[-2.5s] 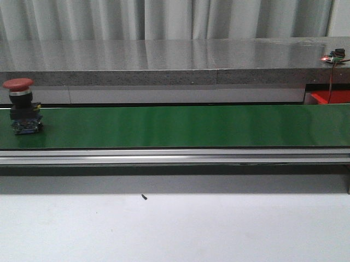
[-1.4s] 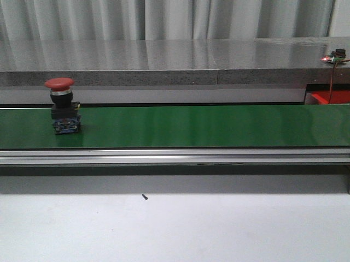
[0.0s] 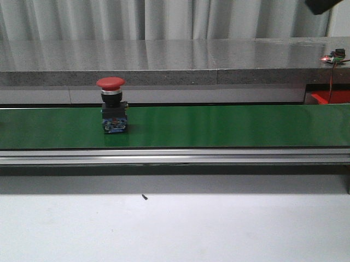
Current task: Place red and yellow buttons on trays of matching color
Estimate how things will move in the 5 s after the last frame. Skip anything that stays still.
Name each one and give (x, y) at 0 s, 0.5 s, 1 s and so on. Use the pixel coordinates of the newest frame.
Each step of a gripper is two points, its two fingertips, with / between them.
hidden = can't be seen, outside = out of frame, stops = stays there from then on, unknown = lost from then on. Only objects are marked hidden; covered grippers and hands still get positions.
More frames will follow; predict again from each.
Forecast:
red push button: (113, 106) (130, 106) (147, 105) (168, 94) (231, 51) (330, 23) hidden hidden hidden hidden hidden
yellow push button: hidden (1, 105) (10, 105) (26, 104) (43, 104) (62, 104) (79, 104) (98, 104) (116, 103) (132, 103) (150, 103)
robot's right gripper: (322, 8)/(322, 8) (190, 47)/(220, 48) (146, 91)/(175, 89) (151, 95)/(169, 93) (216, 31)/(234, 32) (348, 11)/outside outside outside outside outside (338, 44)/outside

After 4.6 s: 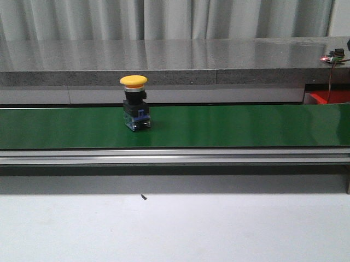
yellow push button: (136, 103) (154, 103) (172, 103) (192, 103) (210, 102) (233, 95) hidden hidden hidden hidden hidden
robot's right gripper: outside (328, 37)/outside (282, 39)/(309, 39) (232, 57)/(252, 56) (205, 96)/(224, 92) (209, 89)/(223, 87) (302, 72)/(320, 72) outside outside outside outside

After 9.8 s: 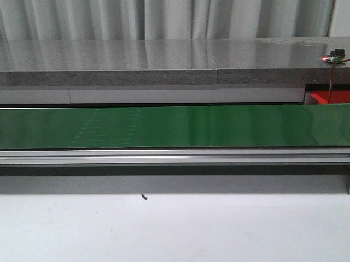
red push button: hidden hidden hidden hidden hidden hidden hidden (1, 113) (4, 106) (20, 105) (38, 105)

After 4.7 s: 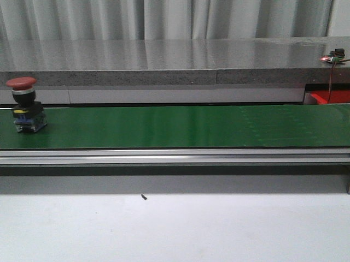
red push button: (27, 105) (45, 105) (63, 105) (82, 105) (101, 104) (119, 104) (136, 104) (153, 104) (172, 104) (189, 103) (210, 103)
yellow push button: hidden hidden hidden hidden hidden hidden hidden hidden (5, 107) (16, 105) (34, 104)
robot's right gripper: outside outside outside outside outside outside outside outside outside (279, 17)/(312, 23) (208, 66)/(237, 69)

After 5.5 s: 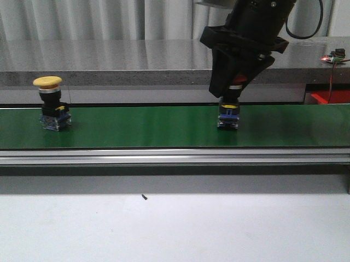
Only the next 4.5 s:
red push button: (231, 102) (287, 43) hidden hidden hidden hidden hidden hidden hidden hidden
yellow push button: (52, 104) (72, 104) (89, 103) (106, 103) (124, 103) (141, 103) (159, 103) (178, 103) (197, 102) (217, 102)
robot's right gripper: (219, 94)/(235, 93) (277, 36)/(294, 36) outside outside outside outside outside outside (298, 28)/(323, 27) (256, 64)/(281, 58)

